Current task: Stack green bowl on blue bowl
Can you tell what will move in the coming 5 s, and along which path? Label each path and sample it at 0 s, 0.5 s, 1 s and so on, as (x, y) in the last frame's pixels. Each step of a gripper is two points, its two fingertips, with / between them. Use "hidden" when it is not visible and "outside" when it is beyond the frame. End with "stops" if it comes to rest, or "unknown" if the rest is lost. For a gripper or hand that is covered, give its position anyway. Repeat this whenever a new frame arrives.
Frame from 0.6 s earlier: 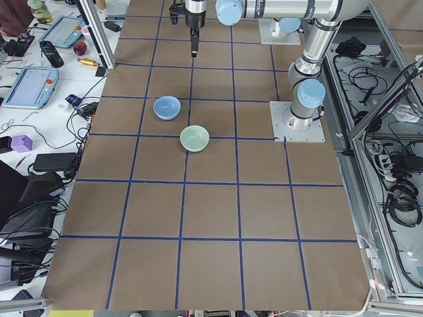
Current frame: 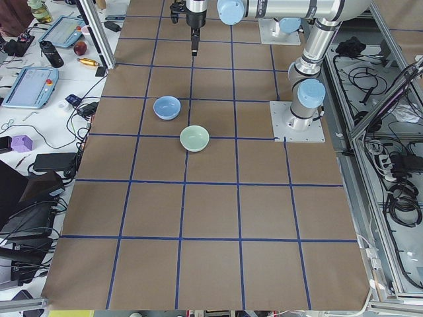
green bowl: (194, 139) (194, 139) (194, 139) (194, 139) (194, 139) (194, 139) (194, 139) (192, 134) (186, 121) (179, 108) (172, 104)
robot gripper: (194, 55)/(195, 52) (193, 72)/(194, 68) (192, 89)/(193, 84) (192, 119)/(192, 114) (192, 145)/(192, 139) (192, 159)/(192, 153) (193, 158)/(193, 150) (191, 151)/(191, 144) (183, 137)/(183, 132) (176, 122)/(176, 119) (169, 118)/(169, 115)

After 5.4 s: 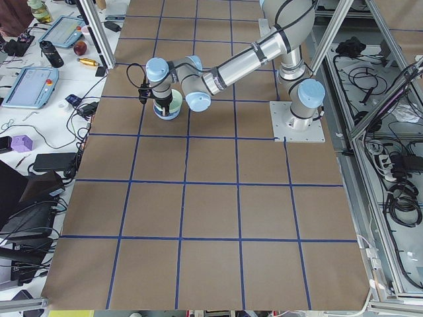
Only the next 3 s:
robot gripper: (165, 116)/(165, 112) (165, 116)/(165, 112) (164, 116)/(164, 111) (166, 111)/(166, 105) (176, 86)/(177, 81) (187, 62)/(187, 57) (192, 49)/(193, 44)

